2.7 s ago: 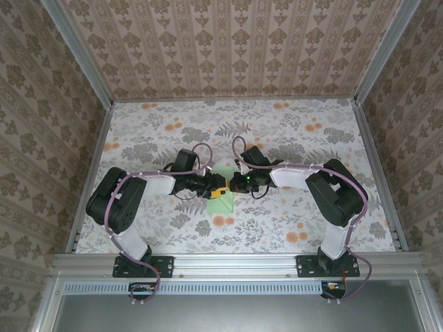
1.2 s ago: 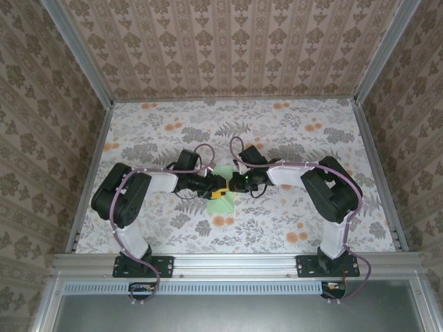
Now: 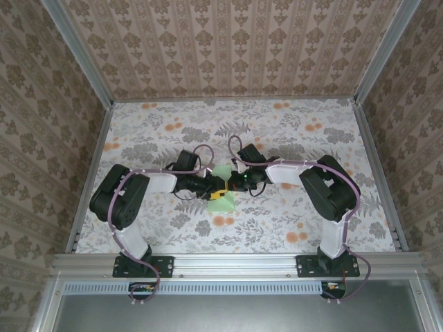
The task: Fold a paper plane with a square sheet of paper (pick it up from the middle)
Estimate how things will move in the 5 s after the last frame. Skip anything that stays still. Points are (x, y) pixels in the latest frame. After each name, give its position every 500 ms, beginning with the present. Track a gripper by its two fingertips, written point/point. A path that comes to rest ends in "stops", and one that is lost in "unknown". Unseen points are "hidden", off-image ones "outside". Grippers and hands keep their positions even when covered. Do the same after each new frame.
robot's left gripper: (223, 194)/(227, 191) (223, 194)/(227, 191) (223, 196)/(227, 192) (223, 197)/(226, 193) (222, 197)/(226, 194) (222, 198)/(225, 195) (221, 198)/(223, 196) stops
robot's right gripper: (229, 189)/(229, 189) (229, 189)/(229, 189) (229, 189)/(230, 189) (230, 189)/(230, 189) (230, 189)/(230, 189) (230, 189)/(230, 189) (230, 189)/(230, 189) (230, 188)/(232, 188) (233, 195)/(234, 195) (227, 205)/(228, 205) (226, 204)/(227, 204)

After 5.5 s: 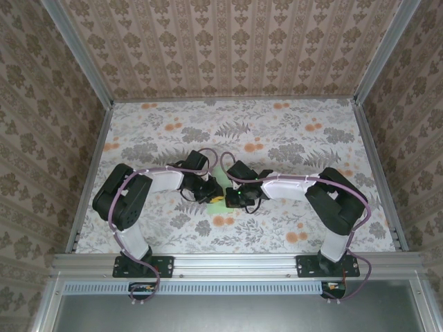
light green paper sheet: (219, 190) (219, 190) (219, 190) (213, 189) stops

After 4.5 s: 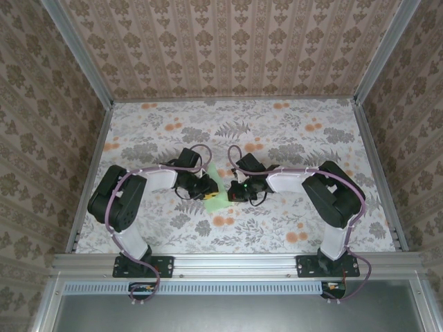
light green paper sheet: (210, 188) (210, 188) (210, 188) (210, 188) (210, 188) (210, 188) (210, 188) (214, 188) (220, 188) (224, 188) (225, 188)
robot's left gripper: (214, 195)/(217, 193) (217, 193)/(219, 191) (222, 196)/(224, 195) (220, 197)/(221, 196) (220, 197)/(221, 196) (216, 195)/(218, 194) (200, 191)/(202, 189) (203, 186)/(205, 184) (223, 189)/(224, 189) stops
robot's right gripper: (229, 200)/(229, 200) (229, 200)/(229, 200) (229, 200)/(229, 200) (228, 198)/(228, 198) (226, 202)/(226, 202) (228, 202)/(228, 202) (228, 202)/(228, 202) (238, 205)/(238, 205) (240, 205)/(240, 205) (239, 205)/(239, 205) (228, 195)/(228, 195)

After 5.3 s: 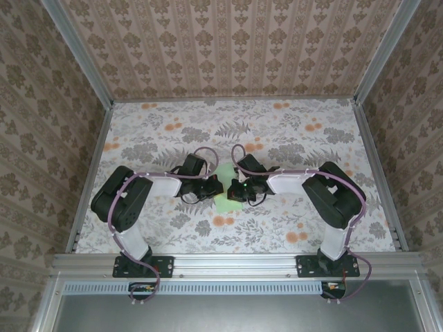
robot's left gripper: (223, 192)/(223, 192) (222, 192)/(222, 192) (222, 192)/(222, 192) (222, 192)/(222, 192) (213, 188)/(213, 188) (193, 175)/(206, 170) (186, 178)/(204, 171) (190, 181)/(206, 173) (192, 182)/(208, 174) (195, 184)/(211, 176) (209, 191)/(221, 184)
robot's right gripper: (228, 198)/(229, 198) (236, 204)/(236, 204) (247, 208)/(247, 208) (233, 199)/(233, 199) (234, 200)/(234, 200) (230, 190)/(236, 192) (228, 182)/(237, 182) (229, 189)/(236, 188) (229, 185)/(237, 183) (228, 186)/(234, 185) (232, 189)/(232, 189)

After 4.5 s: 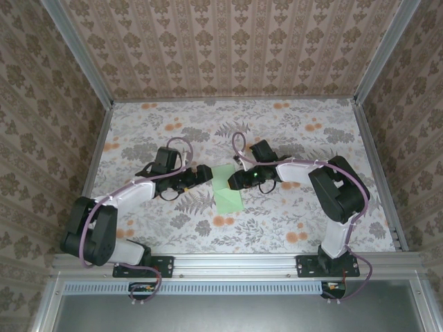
light green paper sheet: (226, 189) (226, 189) (227, 189) (227, 189) (226, 187) (202, 172) (178, 166) (202, 170) (215, 178) stops
robot's left gripper: (195, 184)/(211, 176) (208, 191)/(221, 184) (214, 194)/(224, 189) (223, 191)/(229, 188) (226, 186)/(226, 185) (202, 169)/(203, 169) (186, 169)/(187, 169) (213, 182)/(214, 183) (225, 180)/(241, 184) (204, 161)/(228, 158) (155, 185)/(174, 172)
robot's right gripper: (228, 186)/(234, 185) (231, 189)/(232, 189) (238, 188)/(238, 188) (238, 187)/(238, 187) (243, 174)/(254, 174) (267, 160)/(289, 162) (282, 165)/(305, 172) (286, 166)/(309, 174) (285, 168)/(308, 177) (256, 160)/(276, 166) (192, 167)/(210, 167)

